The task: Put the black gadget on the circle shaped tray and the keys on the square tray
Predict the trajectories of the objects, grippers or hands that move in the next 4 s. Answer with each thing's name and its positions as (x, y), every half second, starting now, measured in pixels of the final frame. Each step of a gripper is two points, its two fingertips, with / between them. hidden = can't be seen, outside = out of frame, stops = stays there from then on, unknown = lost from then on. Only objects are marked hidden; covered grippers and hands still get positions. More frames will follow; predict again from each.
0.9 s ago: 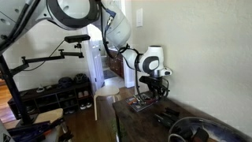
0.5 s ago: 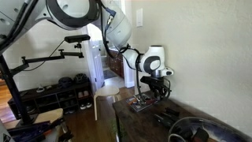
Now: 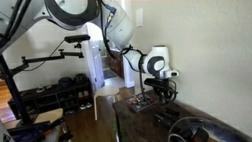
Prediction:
keys with blue tag: (170, 111) (170, 111) (169, 105) (168, 100) (162, 97) (155, 95) (148, 93) (145, 98) (143, 101)
gripper: (167, 103)/(161, 101) (171, 108)/(165, 105) (170, 105)/(164, 103) (170, 97)/(164, 96) (166, 90)/(160, 89) (157, 87)/(151, 87) (150, 90)/(145, 89) (147, 98)/(141, 97) (147, 98)/(139, 96)

